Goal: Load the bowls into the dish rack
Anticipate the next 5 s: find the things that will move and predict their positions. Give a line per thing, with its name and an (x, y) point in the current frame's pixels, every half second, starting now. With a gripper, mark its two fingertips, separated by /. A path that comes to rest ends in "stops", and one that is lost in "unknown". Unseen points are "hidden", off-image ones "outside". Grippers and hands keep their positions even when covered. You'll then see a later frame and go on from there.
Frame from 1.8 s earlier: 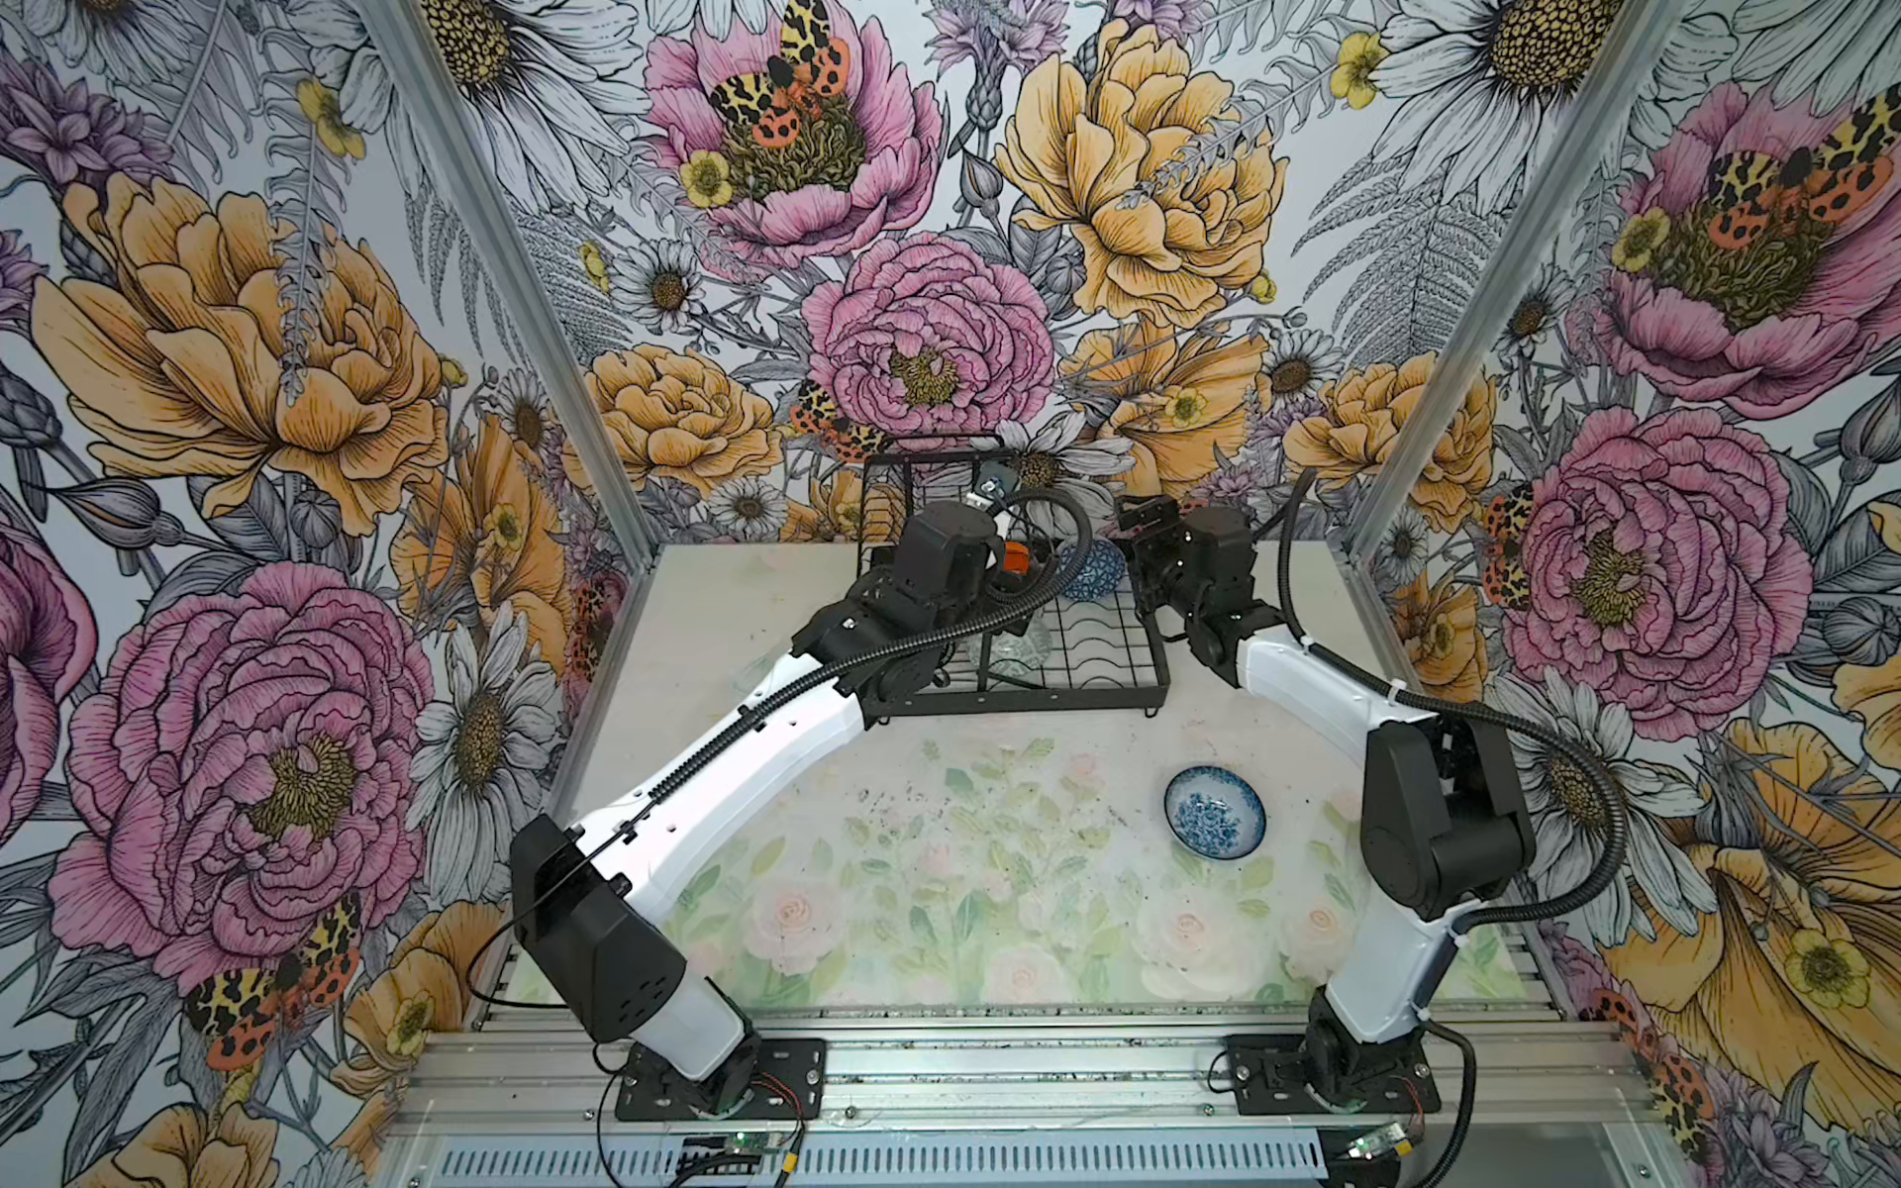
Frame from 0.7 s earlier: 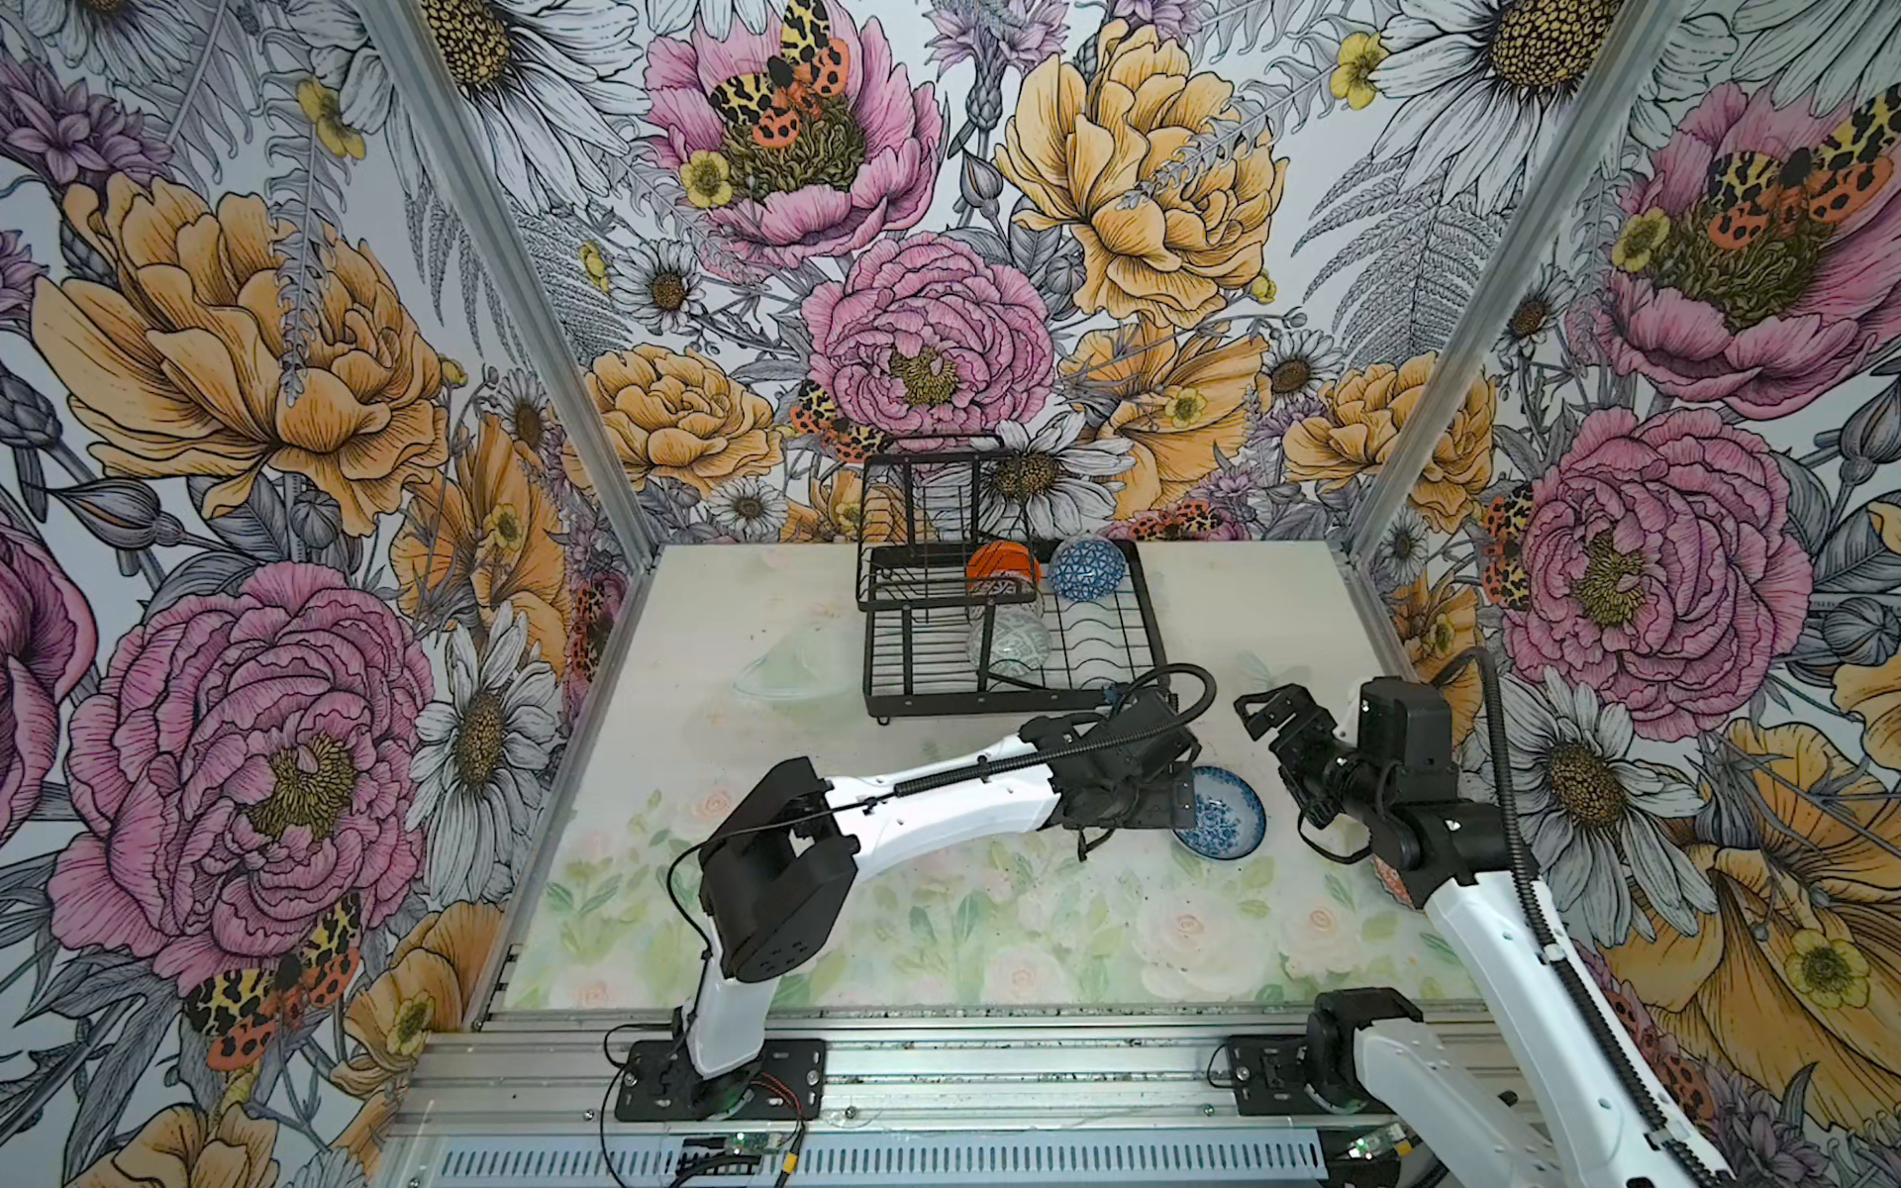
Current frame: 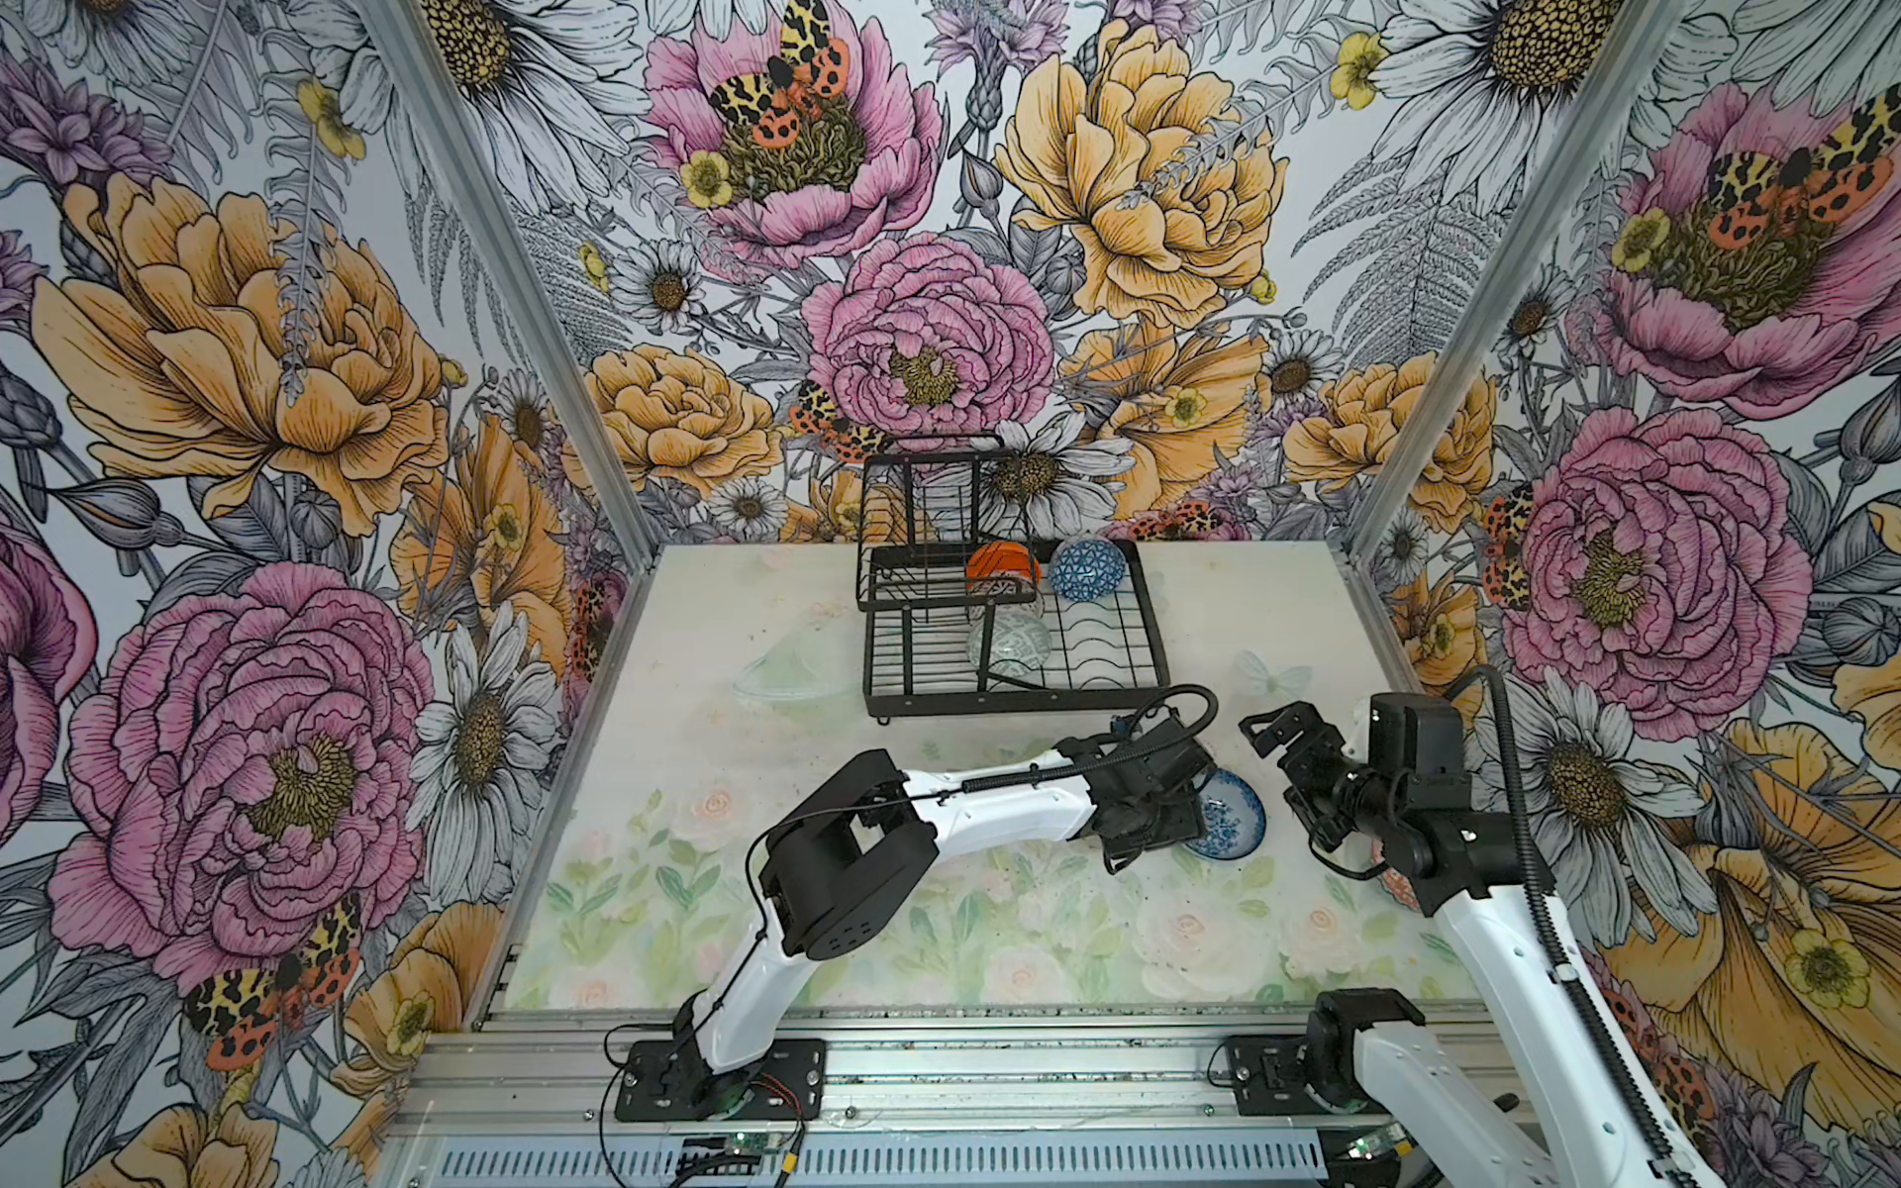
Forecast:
blue floral bowl: (1215, 814) (1215, 814) (1201, 799) (1183, 761) (1144, 577) (1097, 491) (1072, 467) stops
left gripper: (1200, 805)/(1191, 832) (1197, 811)/(1188, 829) (1184, 798)/(1175, 816) (1168, 765)/(1161, 784) (1124, 609)/(1129, 631) (1071, 525)/(1080, 547) (1047, 501)/(1056, 522) (1039, 502)/(1048, 523) (1035, 508)/(1046, 529) (1030, 504)/(1053, 535) (1019, 488)/(1059, 536)
right gripper: (1242, 722)/(1283, 778) (1245, 716)/(1283, 778) (1248, 708)/(1286, 775) (1253, 682)/(1290, 755) (1271, 527)/(1293, 615) (1206, 400)/(1212, 495) (1125, 371)/(1124, 454) (1084, 378)/(1089, 454) (1071, 408)/(1081, 465) (1071, 428)/(1081, 464) (1076, 431)/(1086, 462)

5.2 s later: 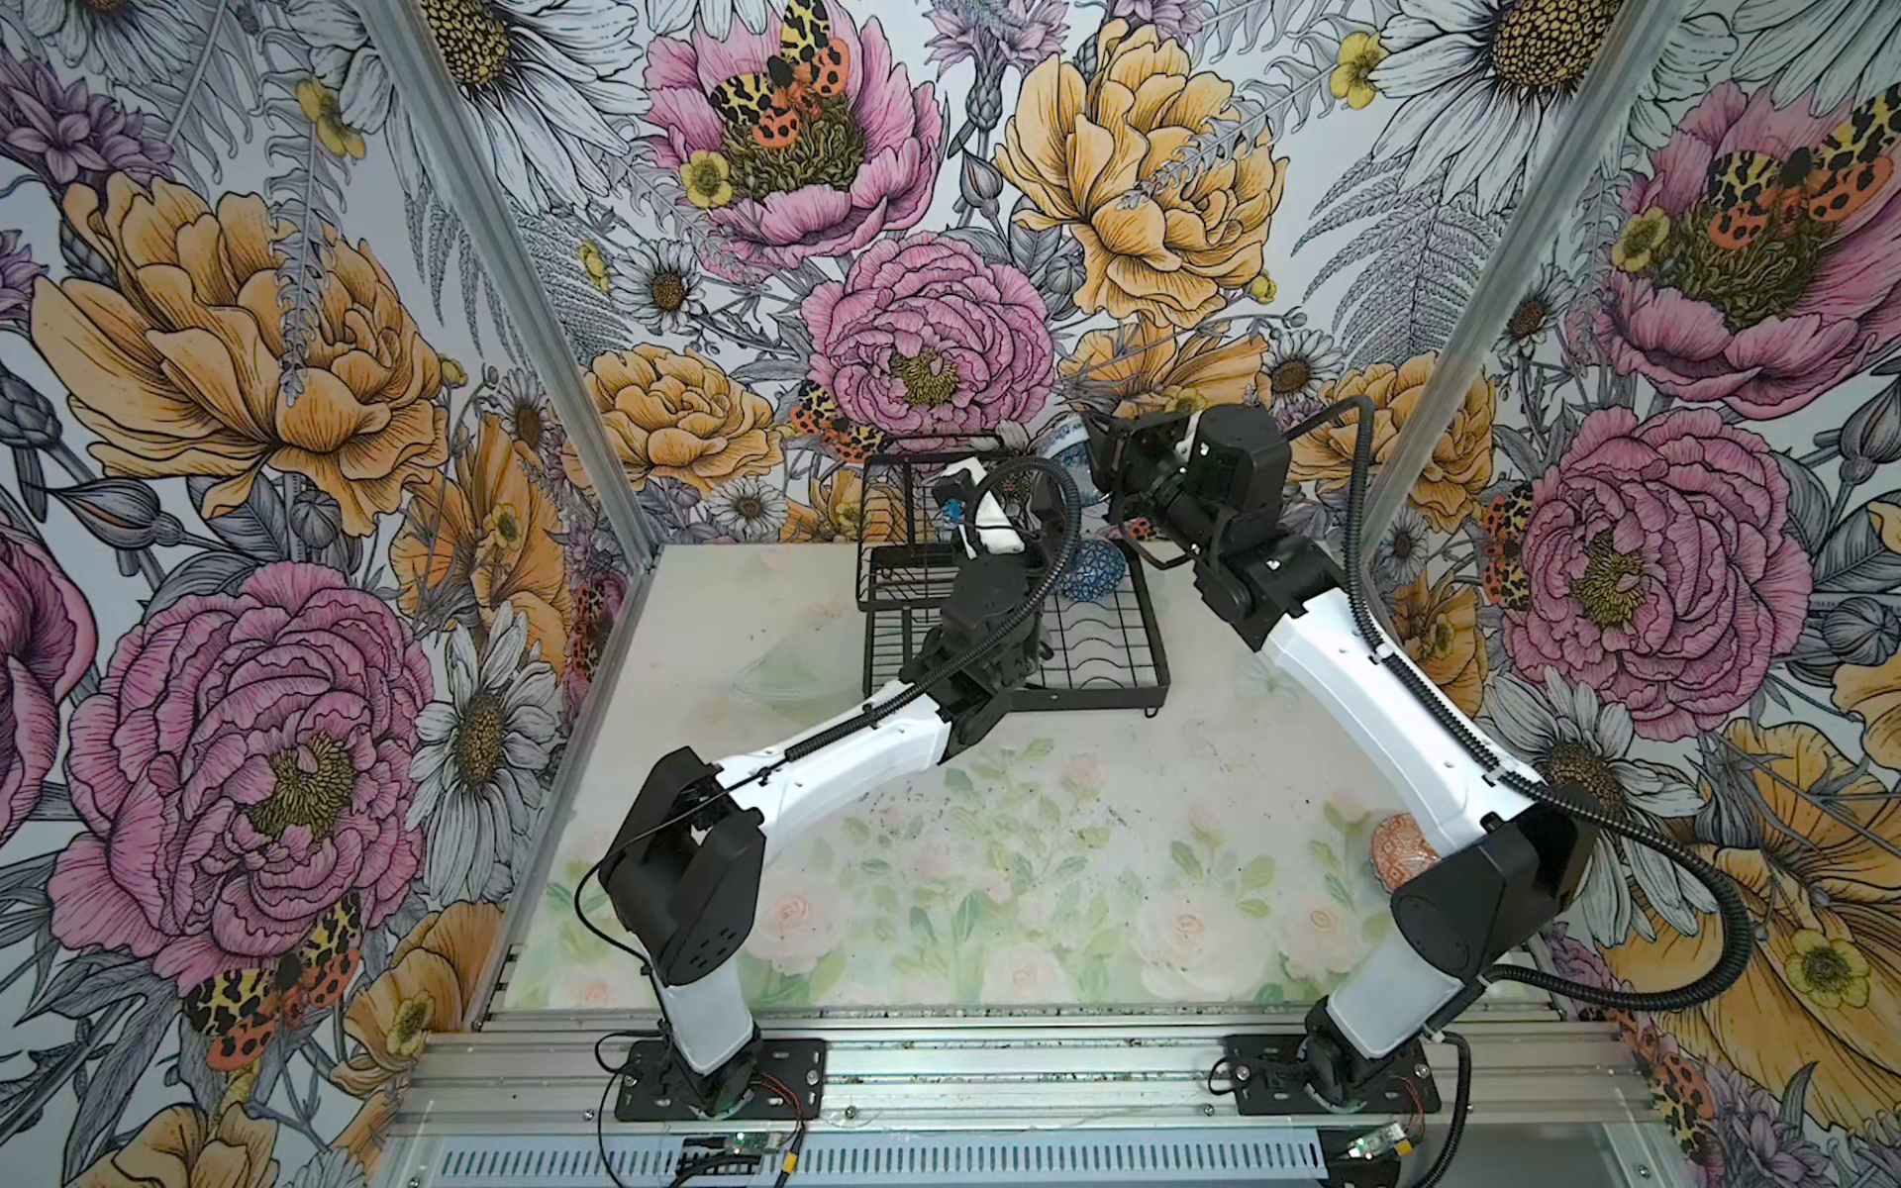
blue floral bowl: (1063, 472) (1111, 511) (1129, 560) (1114, 575) (1107, 588) (1100, 596) (1099, 597) (1099, 594) (1093, 597) stops
left gripper: (1013, 481)/(1060, 535) (1021, 491)/(1065, 554) (1047, 531)/(1060, 589) (1069, 546)/(1073, 602) (1084, 551)/(1082, 608) (1085, 555)/(1082, 611) (1079, 558)/(1076, 614) (1076, 564)/(1073, 620) stops
right gripper: (1081, 431)/(1090, 463) (1126, 480)/(1131, 508) (1141, 531)/(1144, 558) (1125, 549)/(1129, 575) (1116, 562)/(1121, 586) (1112, 571)/(1117, 595) (1111, 573)/(1117, 597) (1108, 571)/(1114, 594) (1102, 576)/(1107, 600) stops

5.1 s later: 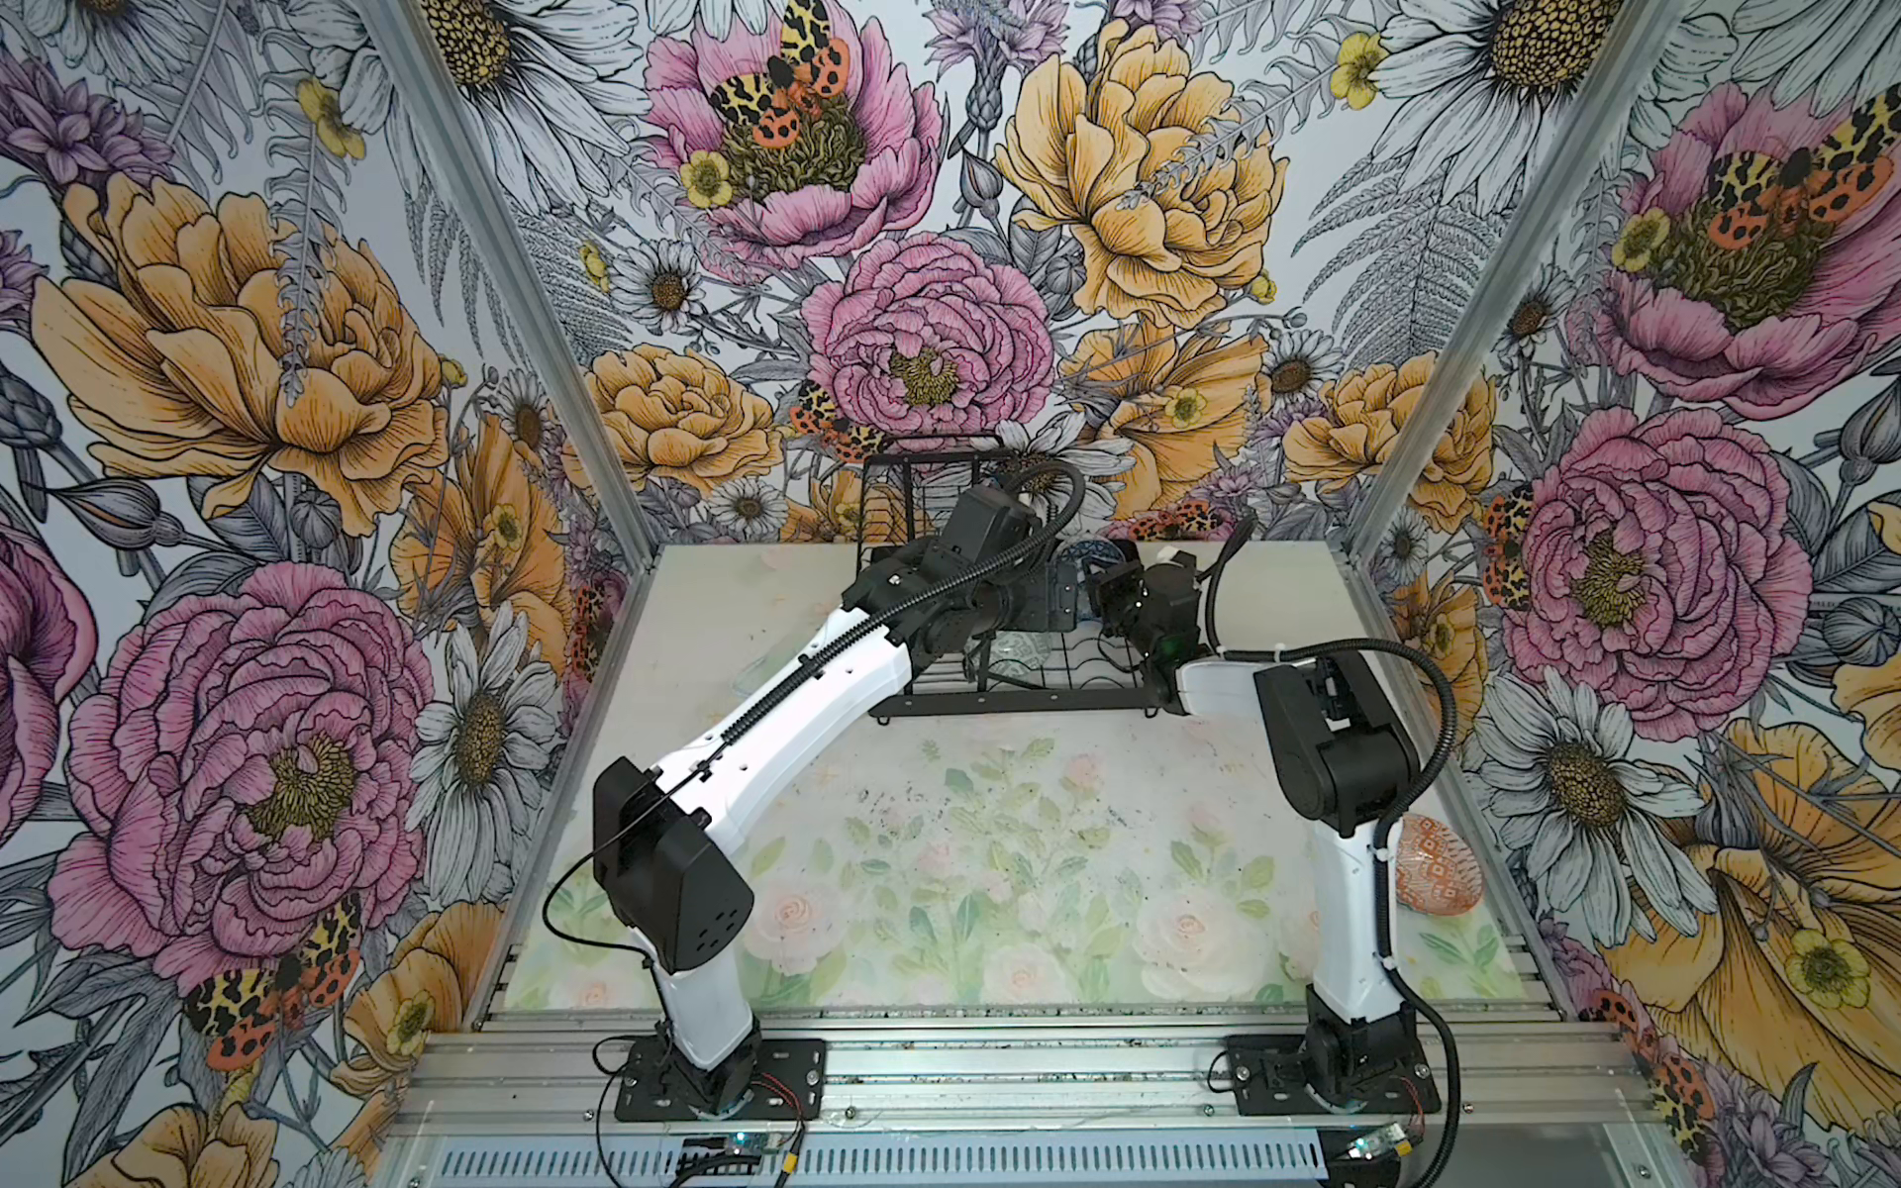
left gripper: (1072, 573)/(1069, 630) (1072, 576)/(1069, 633) (1070, 577)/(1067, 634) (1068, 578)/(1065, 635) (1061, 583)/(1057, 639) (1046, 594)/(1040, 647) (1046, 594)/(1040, 647) (1044, 597)/(1039, 651) (1040, 607)/(1037, 660) (1053, 614)/(1049, 668) (1097, 630)/(1087, 686)
right gripper: (1090, 585)/(1096, 609) (1082, 591)/(1090, 615) (1085, 593)/(1093, 617) (1088, 596)/(1095, 619) (1090, 597)/(1096, 621) (1090, 596)/(1097, 621) (1091, 593)/(1100, 625) (1097, 587)/(1105, 627) (1107, 569)/(1118, 622) (1125, 556)/(1141, 610) (1173, 587)/(1194, 634)

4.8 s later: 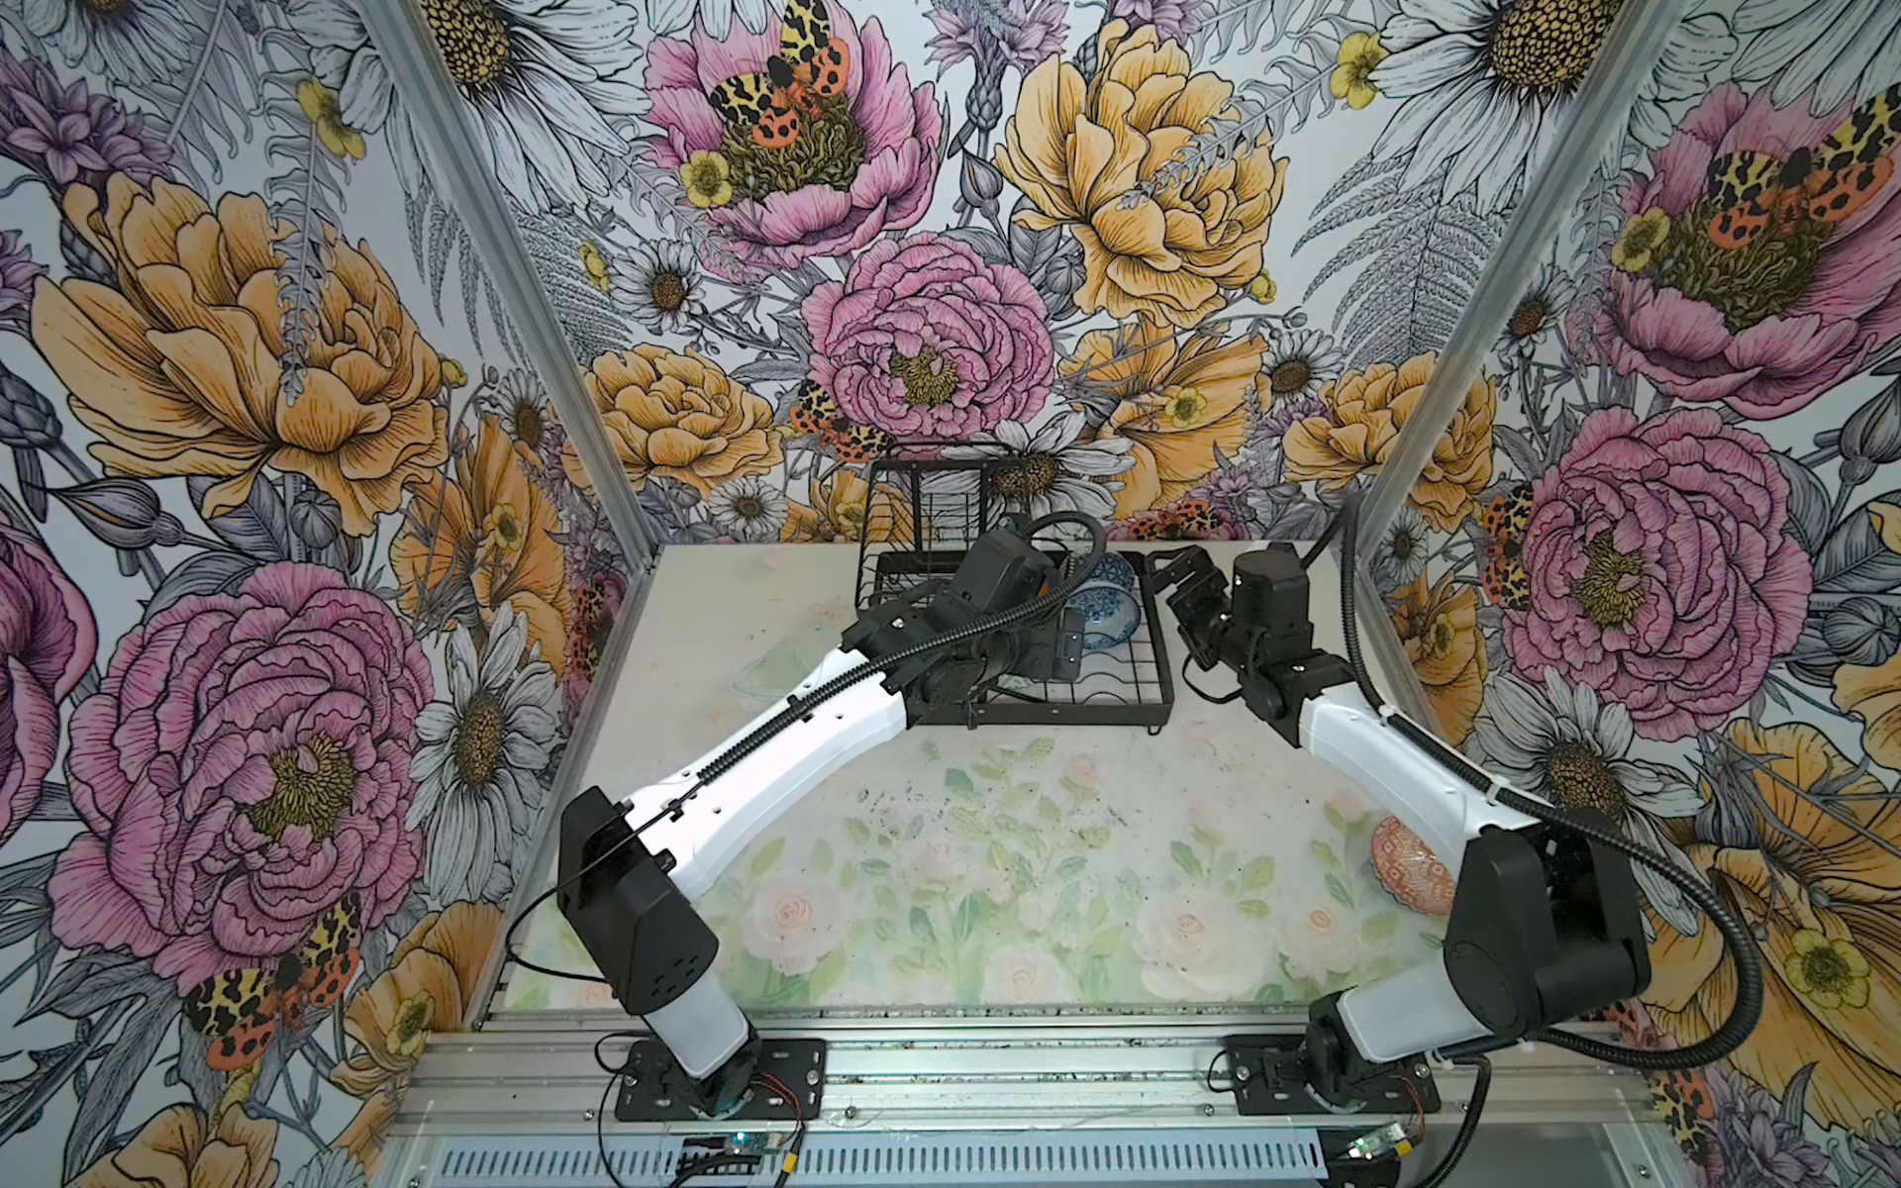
orange patterned bowl with blue zigzag exterior: (1423, 861) (1423, 861) (1423, 861) (1423, 861) (1423, 861) (1401, 854) (1349, 822) (1285, 785) (1240, 760) stops
left gripper: (1081, 624)/(1072, 680) (1128, 643)/(1116, 699) (1176, 662)/(1159, 718) (1188, 668)/(1172, 724) (1193, 671)/(1178, 727) (1196, 671)/(1179, 728) (1184, 658)/(1170, 716) (1162, 653)/(1152, 710) (1144, 650)/(1136, 705) (1143, 642)/(1136, 699) (1171, 660)/(1157, 717)
right gripper: (1152, 558)/(1170, 606) (1215, 643)/(1240, 691) (1277, 728)/(1311, 776) (1306, 774)/(1346, 822) (1310, 793)/(1366, 841) (1317, 794)/(1365, 839) (1279, 765)/(1318, 808) (1220, 736)/(1254, 775) (1175, 714)/(1209, 751) (1176, 703)/(1212, 744) (1221, 726)/(1254, 765)

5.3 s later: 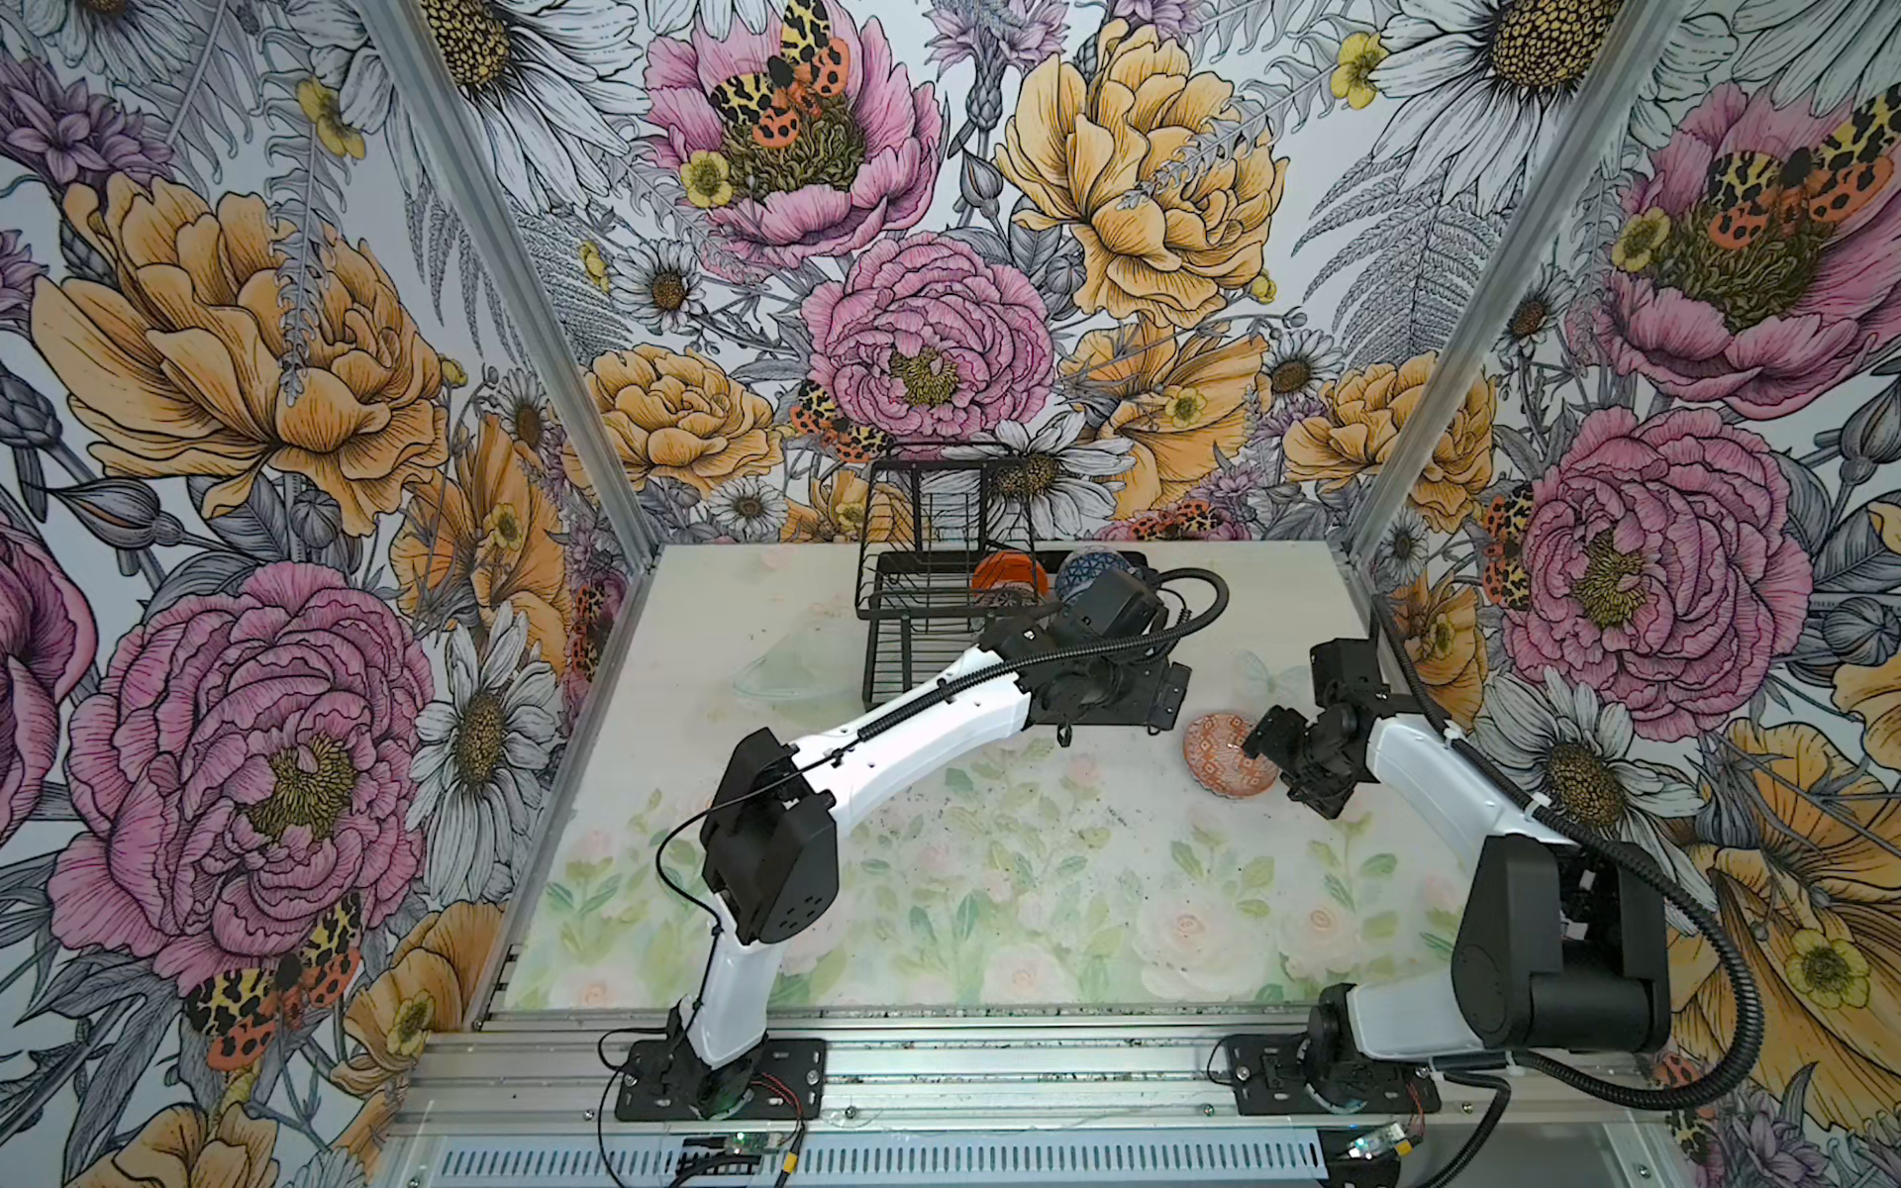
orange patterned bowl with blue zigzag exterior: (1230, 751) (1230, 751) (1224, 740) (1222, 662) (1202, 585) (1153, 511) (1097, 501) (1039, 507) (1020, 502) (1011, 496) (989, 487)
left gripper: (1188, 671)/(1170, 728) (1188, 671)/(1170, 728) (1197, 668)/(1185, 725) (1193, 590)/(1193, 650) (1161, 529)/(1169, 590) (1087, 492)/(1098, 549) (1040, 489)/(1054, 539) (1000, 495)/(1017, 538) (983, 499)/(999, 535) (973, 503)/(986, 533) (954, 503)/(967, 528)
right gripper: (1247, 740)/(1280, 778) (1247, 757)/(1262, 781) (1242, 742)/(1250, 763) (1243, 672)/(1249, 691) (1227, 599)/(1229, 618) (1182, 523)/(1183, 544) (1129, 511)/(1128, 532) (1074, 516)/(1072, 537) (1056, 510)/(1054, 532) (1046, 502)/(1046, 525) (1040, 489)/(1039, 521)

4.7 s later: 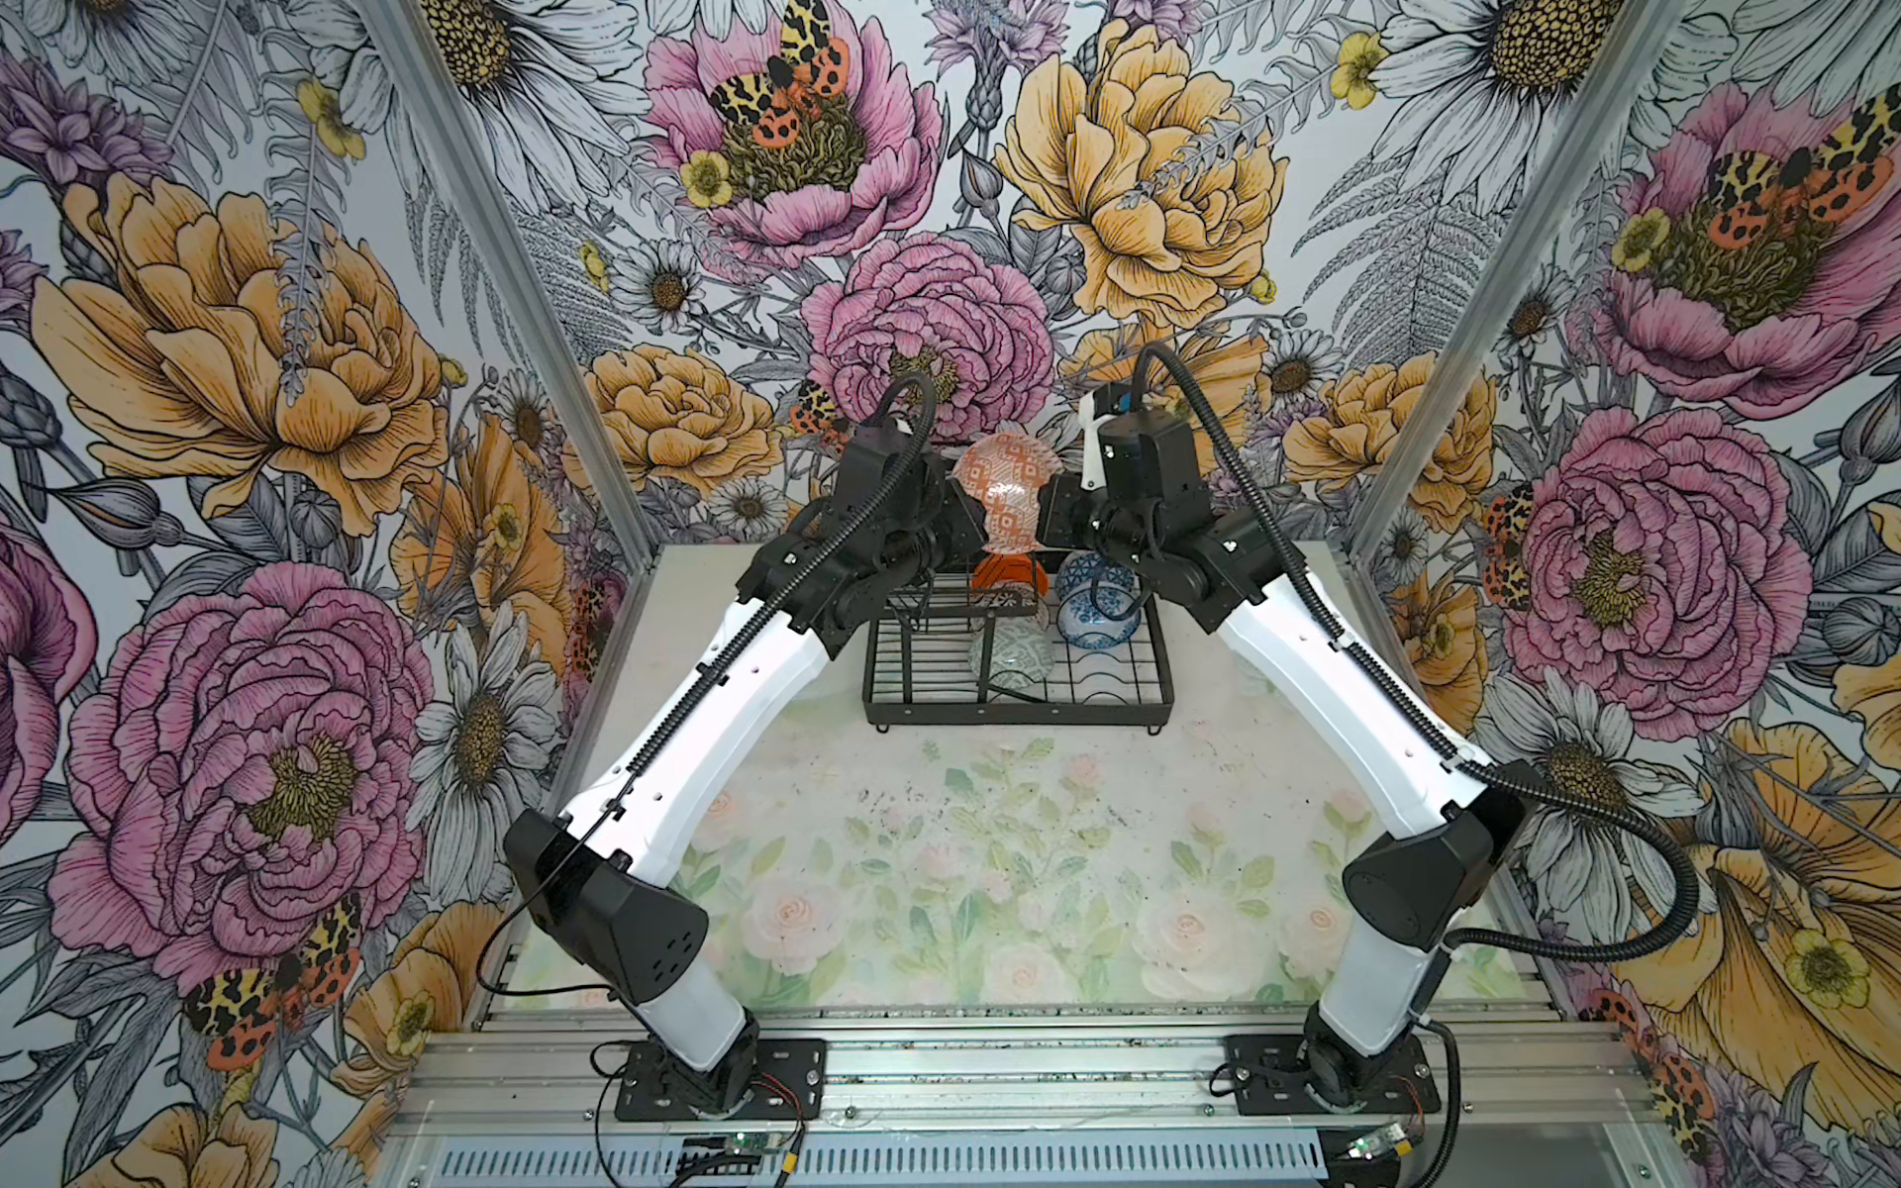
orange patterned bowl with blue zigzag exterior: (1007, 493) (977, 482) (947, 472) (925, 454) (934, 408) (940, 375) (950, 379) (960, 387) (958, 394) stops
left gripper: (968, 505)/(980, 532) (945, 502)/(958, 526) (922, 499)/(936, 521) (904, 487)/(918, 508) (909, 443)/(922, 463) (914, 413)/(925, 434) (923, 417)/(935, 438) (936, 426)/(948, 447) (936, 432)/(948, 453) (924, 438)/(957, 471) (921, 442)/(968, 489)
right gripper: (1043, 499)/(1043, 523) (1038, 482)/(1036, 520) (1034, 465)/(1030, 516) (1027, 434)/(1024, 500) (1007, 345)/(1021, 431) (987, 302)/(1002, 393) (976, 314)/(991, 386) (972, 339)/(984, 386) (957, 349)/(974, 388) stops

